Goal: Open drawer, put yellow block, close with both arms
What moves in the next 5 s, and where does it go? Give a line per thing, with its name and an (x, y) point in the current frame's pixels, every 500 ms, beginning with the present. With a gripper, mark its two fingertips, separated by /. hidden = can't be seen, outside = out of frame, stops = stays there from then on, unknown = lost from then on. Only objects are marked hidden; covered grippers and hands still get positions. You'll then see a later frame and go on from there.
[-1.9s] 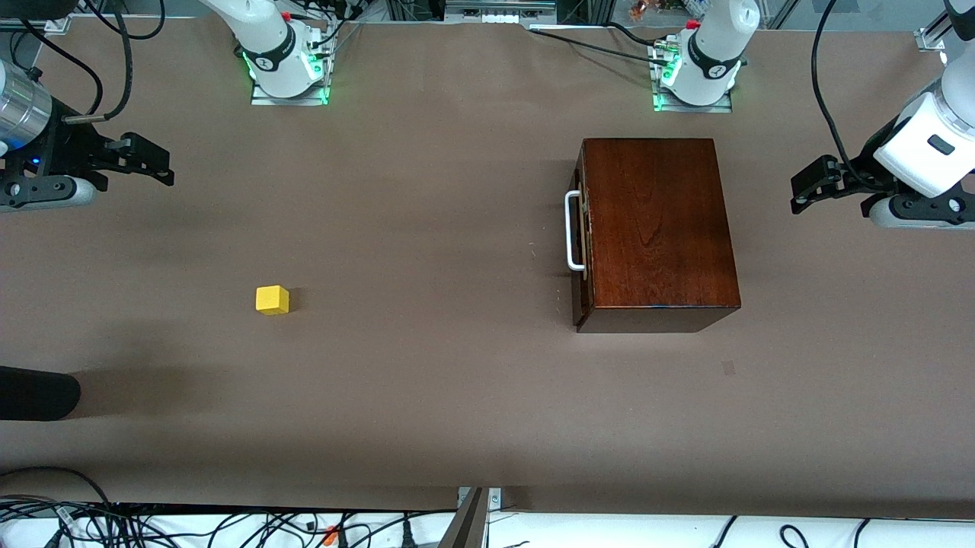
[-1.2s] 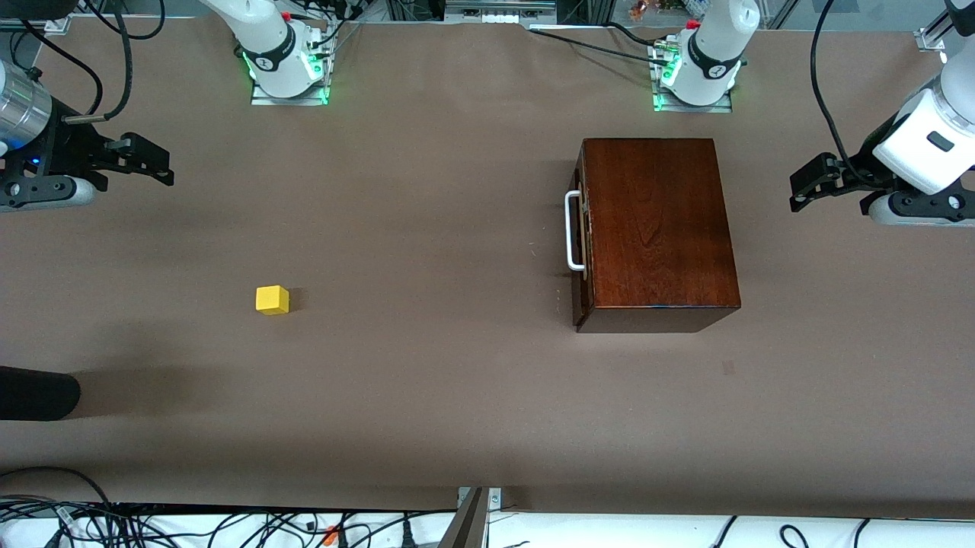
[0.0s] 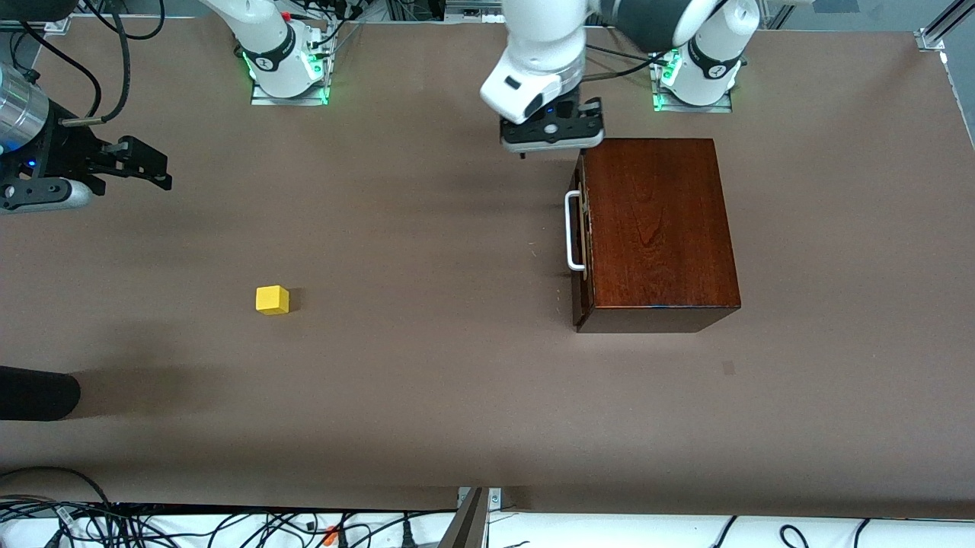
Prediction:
yellow block: (273, 300) (273, 300) (273, 300) (273, 300) (273, 300) (273, 300) (274, 301) (274, 301) (267, 303) (259, 304) (251, 294)
wooden drawer with white handle: (646, 231) (646, 231) (646, 231) (646, 231) (646, 231) (639, 231) (630, 231) (621, 231) (607, 231) (591, 231) (571, 231)
robot's left gripper: (523, 154)/(578, 150) (515, 204)/(563, 199) (531, 222)/(575, 220) (536, 230)/(578, 229) (534, 238)/(575, 234) (529, 243)/(570, 239) (517, 242)/(558, 238) (503, 241)/(544, 238) (490, 238)/(531, 235) (470, 235)/(511, 231) (451, 233)/(493, 230)
robot's right gripper: (106, 190)/(166, 185) (108, 215)/(169, 210) (153, 267)/(207, 264) (198, 303)/(246, 300) (239, 305)/(281, 299) (252, 308)/(292, 299) (255, 308)/(286, 301) (259, 308)/(282, 302) (245, 309)/(270, 302) (241, 311)/(267, 302) (233, 301)/(261, 291)

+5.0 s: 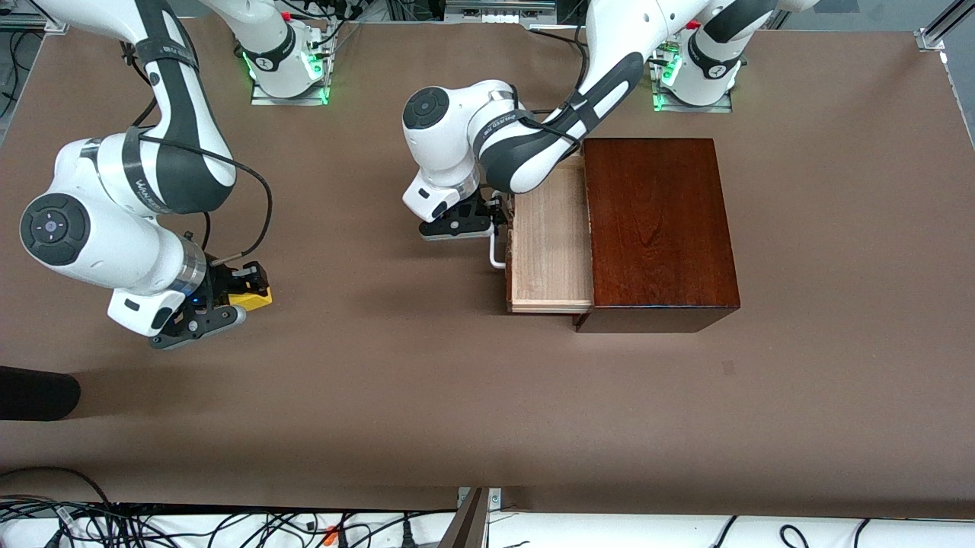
yellow block: (251, 294) (253, 289) (325, 268) (456, 230) (526, 212) (530, 205) (529, 213) stops
robot's left gripper: (451, 233)/(493, 230) (474, 229)/(524, 225) (616, 248)/(673, 246) (706, 260)/(764, 256) (770, 233)/(830, 234) (802, 205)/(865, 205) (803, 203)/(866, 203) (804, 203)/(868, 203) (803, 202)/(867, 203) (775, 197)/(839, 201) (627, 167)/(683, 190)
robot's right gripper: (233, 301)/(261, 291) (235, 295)/(262, 285) (309, 282)/(334, 267) (447, 254)/(466, 233) (524, 218)/(536, 196) (534, 214)/(540, 193) (533, 225)/(537, 204) (531, 236)/(535, 208) (508, 242)/(522, 202) (349, 245)/(385, 195) (198, 189)/(257, 147)

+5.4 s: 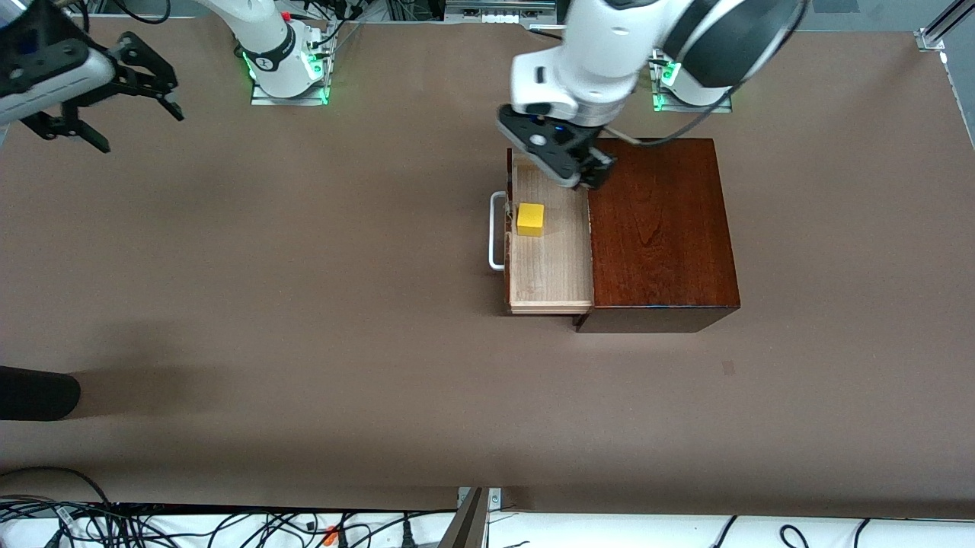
yellow block: (530, 219) (530, 219) (530, 219) (531, 220) (534, 220) (549, 219) (564, 218) hidden hidden hidden hidden
wooden drawer with white handle: (571, 231) (571, 231) (571, 231) (572, 231) (575, 231) (590, 231) (619, 231) (640, 231) stops
robot's left gripper: (535, 147)/(575, 184) (481, 142)/(485, 186) (477, 175)/(470, 215) (491, 195)/(485, 234) (503, 205)/(499, 245) (518, 203)/(516, 244) (553, 202)/(553, 245) (576, 205)/(579, 247) (579, 205)/(582, 248) (532, 194)/(553, 232) (577, 176)/(619, 211)
robot's right gripper: (108, 146)/(175, 118) (96, 142)/(161, 129) (90, 145)/(154, 135) (76, 158)/(142, 150) (96, 187)/(160, 178) (97, 179)/(160, 170) stops

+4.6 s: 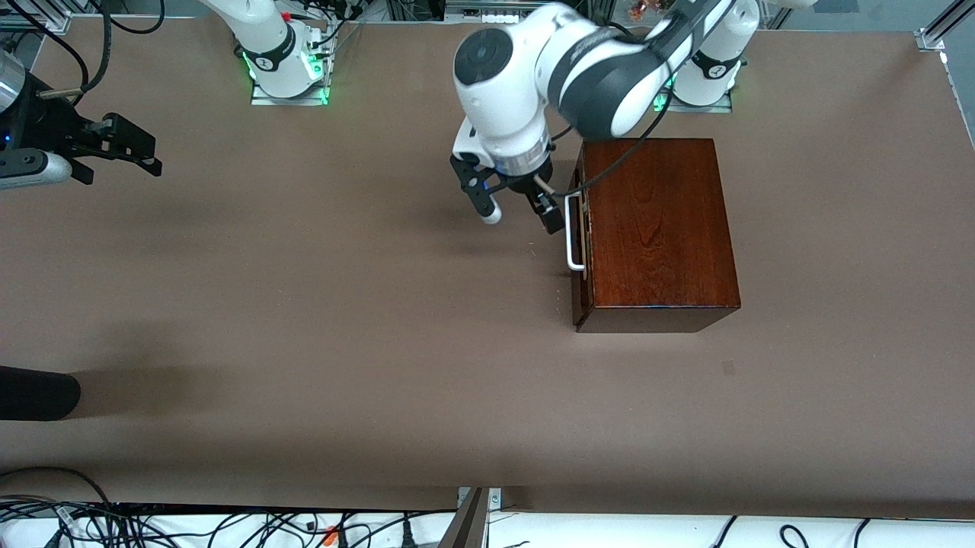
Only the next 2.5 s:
robot's left gripper: (530, 191)/(554, 228) (591, 177)/(637, 212) (707, 179)/(771, 205) (798, 181)/(864, 194) (801, 179)/(866, 191) (800, 179)/(865, 186)

